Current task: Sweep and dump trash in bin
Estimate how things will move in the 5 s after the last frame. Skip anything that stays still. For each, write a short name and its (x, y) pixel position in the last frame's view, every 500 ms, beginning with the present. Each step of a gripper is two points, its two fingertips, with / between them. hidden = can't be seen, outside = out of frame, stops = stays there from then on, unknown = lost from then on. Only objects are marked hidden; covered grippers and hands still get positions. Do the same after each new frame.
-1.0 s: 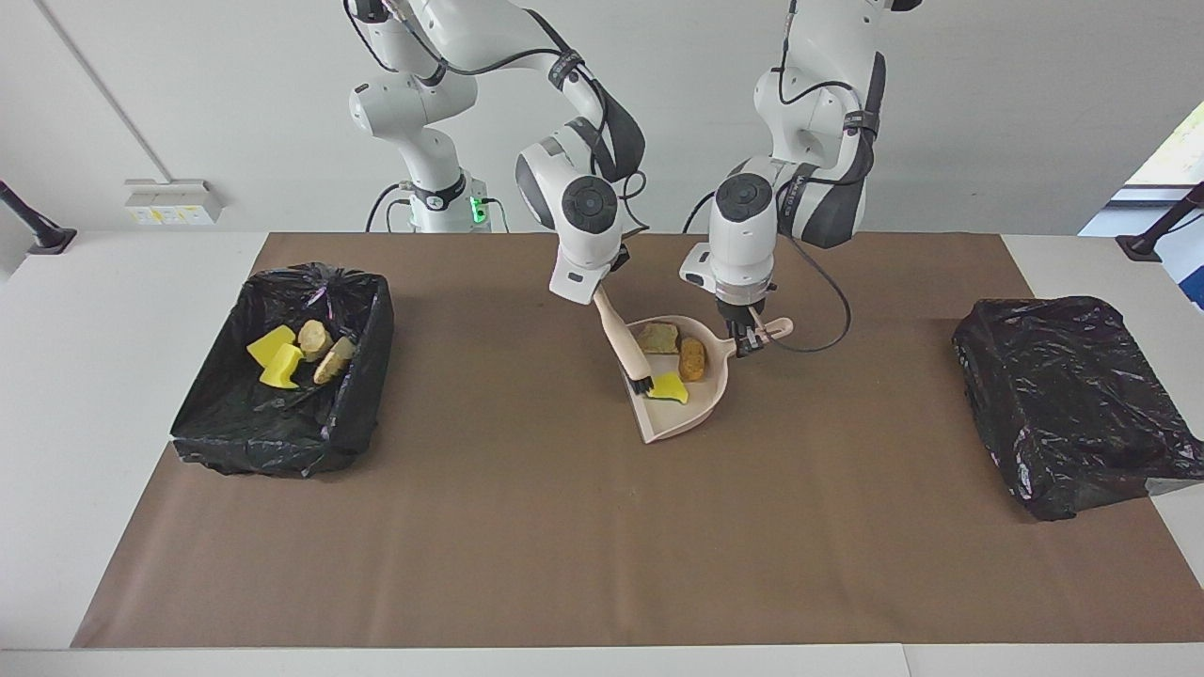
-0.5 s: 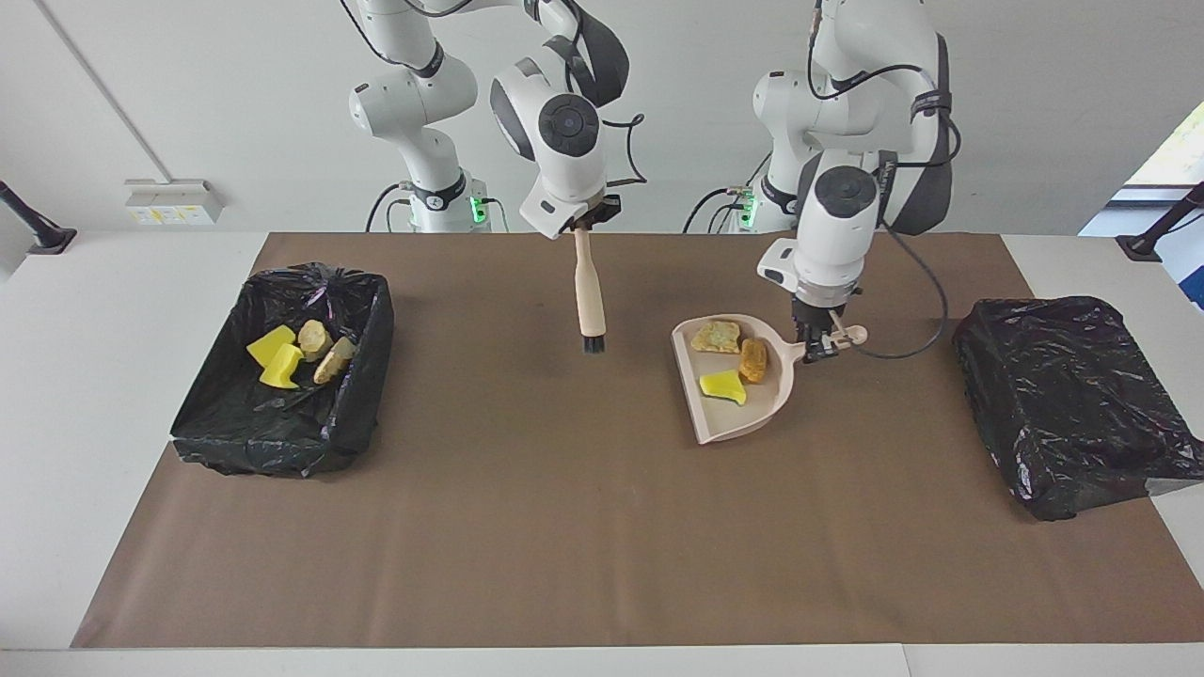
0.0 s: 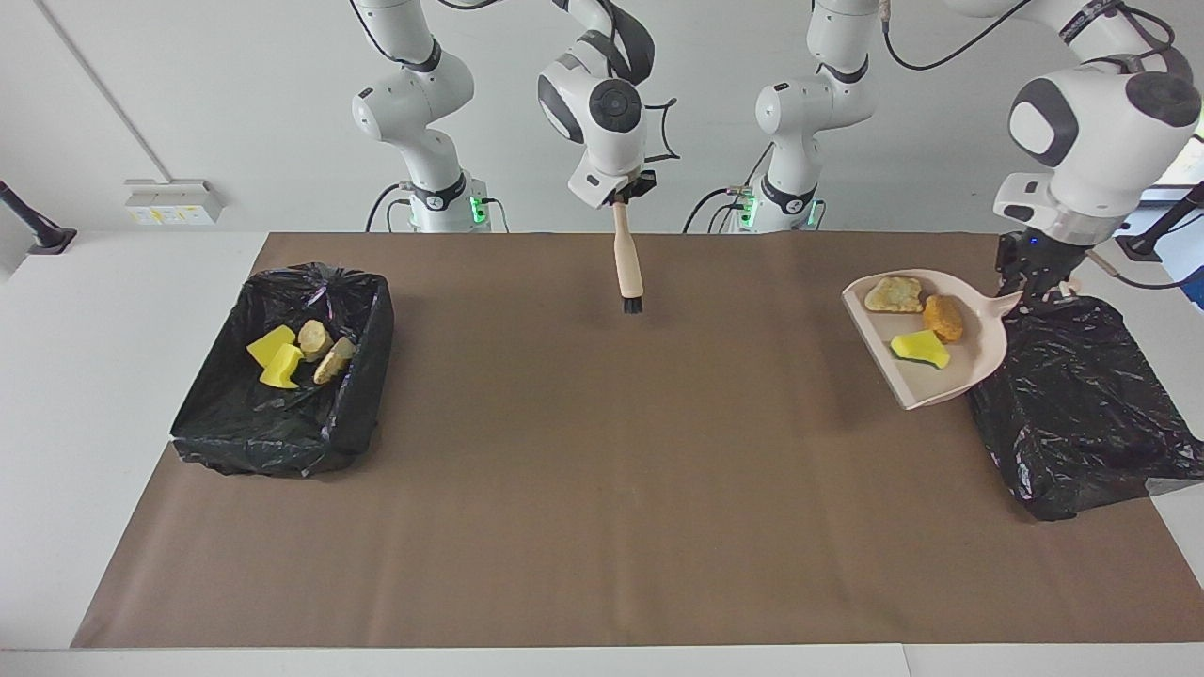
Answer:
wooden-handled brush: (626, 254) (623, 274) stops
pink dustpan: (927, 335) (1059, 324) (1111, 337) (1152, 331) (1167, 328) (1173, 321) (1128, 319) (947, 383) (778, 428) (690, 417) (664, 450)
yellow sponge piece: (920, 348) (1045, 337) (1077, 353) (1034, 361) (1023, 350) stops
orange-brown nugget: (944, 318) (1074, 306) (1108, 323) (1049, 330) (1034, 323) (1029, 323) (1029, 323) hidden (1029, 323) stops
tan bread slice: (894, 295) (1018, 286) (1072, 299) (1117, 290) (1124, 296) (1067, 320) hidden (1067, 320) stops
robot's left gripper: (1009, 299)/(1020, 314) (1160, 289)/(1174, 303) outside outside outside outside outside (1005, 331)/(1020, 345) (813, 358)/(830, 367) (703, 345)/(721, 350) (650, 388)/(667, 390)
robot's right gripper: (612, 202)/(625, 201) (612, 226)/(624, 225) (613, 232)/(625, 231) (607, 231)/(644, 229) (566, 244)/(614, 244) (497, 273)/(548, 281) (385, 284)/(441, 293) (261, 243)/(324, 250) (252, 241)/(315, 249) (245, 229)/(308, 237) (251, 224)/(315, 232)

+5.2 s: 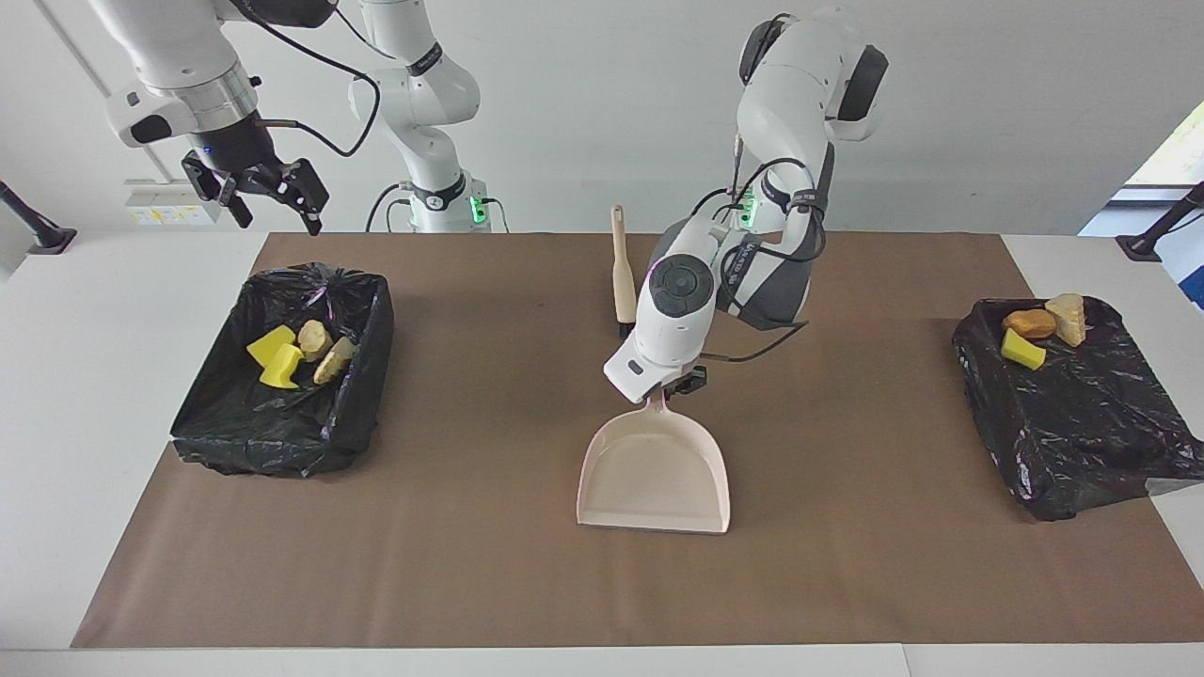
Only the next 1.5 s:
robot's left gripper: (648, 394)/(665, 395) (658, 395)/(692, 397) (796, 340)/(859, 341) (884, 249)/(948, 253)

